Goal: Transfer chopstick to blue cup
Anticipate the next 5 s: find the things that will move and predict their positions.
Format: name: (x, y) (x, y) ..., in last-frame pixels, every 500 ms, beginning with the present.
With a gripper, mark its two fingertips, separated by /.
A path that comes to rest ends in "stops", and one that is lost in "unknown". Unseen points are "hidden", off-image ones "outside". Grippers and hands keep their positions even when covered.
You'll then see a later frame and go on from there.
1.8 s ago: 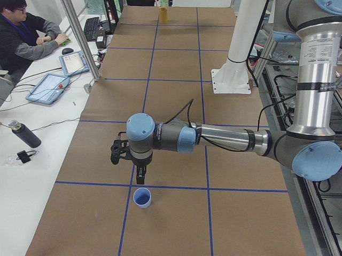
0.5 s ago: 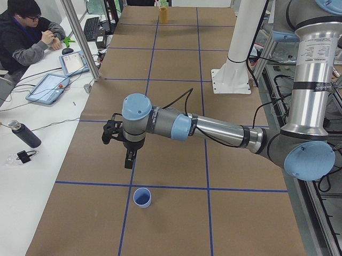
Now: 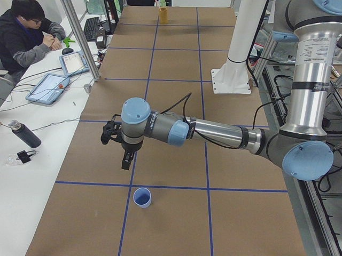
blue cup: (142, 198) (142, 198) (142, 198) (142, 197) (142, 192) (142, 187) (139, 162) (139, 124) (153, 94) (165, 73) (171, 73)
robot's left gripper: (127, 167)/(133, 149) (135, 180)/(141, 162) (139, 196)/(145, 178) (142, 196)/(149, 180) (146, 194)/(149, 185) (146, 185)/(147, 184) (141, 160)/(141, 159) (140, 115)/(140, 114) (155, 82)/(155, 82) (164, 69)/(164, 69) (170, 71)/(170, 70)
robot's right gripper: (165, 8)/(164, 4) (165, 17)/(165, 13) stops

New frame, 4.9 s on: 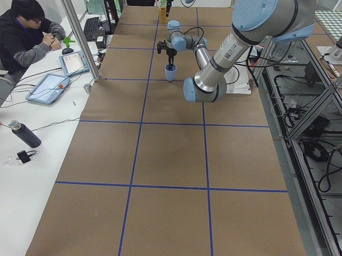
robot's left gripper: (170, 70)/(170, 70) (171, 71)/(171, 70) (160, 66)/(161, 57) (135, 92)/(141, 82) (107, 141)/(119, 128) (109, 185)/(123, 168) (115, 196)/(129, 178) (117, 197)/(130, 179) stops
robot's right gripper: (165, 19)/(165, 15) (165, 19)/(165, 15) (165, 18)/(165, 14) (165, 10)/(164, 6) (165, 4)/outside (159, 2)/outside (152, 5)/(156, 0) (152, 7)/(155, 3) (153, 7)/(154, 6) (156, 4)/(157, 4) outside

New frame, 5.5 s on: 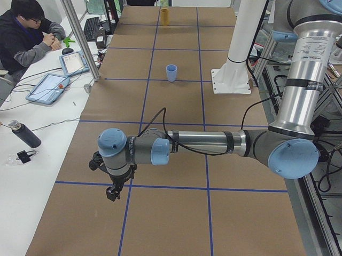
pink chopstick: hidden hidden hidden hidden (162, 36) (163, 45) (165, 54) (166, 58) (167, 62) (167, 66) (167, 66)
robot's left gripper: (118, 198)/(131, 180) (120, 198)/(130, 178) (125, 190)/(130, 170) (126, 189)/(130, 169) (126, 190)/(131, 170) (128, 192)/(132, 171) stops
robot's right gripper: outside outside (149, 3)/(149, 3) (151, 18)/(151, 18) (154, 31)/(154, 31) (155, 41)/(156, 40) (158, 49)/(158, 49) (160, 55)/(161, 54) (161, 58)/(162, 56) (157, 53)/(160, 47) (146, 37)/(147, 30)

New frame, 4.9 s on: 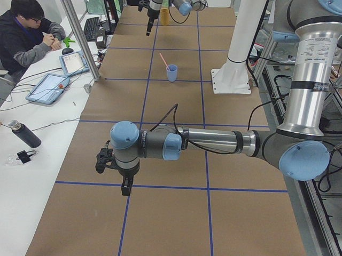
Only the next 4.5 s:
robot's left gripper: (128, 192)/(133, 172) (132, 189)/(135, 168) (137, 190)/(140, 169) (138, 190)/(142, 170) (140, 192)/(143, 172) (142, 194)/(145, 173) (143, 195)/(146, 174) (143, 195)/(146, 174) (144, 196)/(147, 175) (145, 197)/(149, 176)
robot's right gripper: (148, 40)/(150, 34) (140, 25)/(139, 18) (149, 14)/(148, 9) (163, 10)/(162, 5) (168, 10)/(167, 5) stops

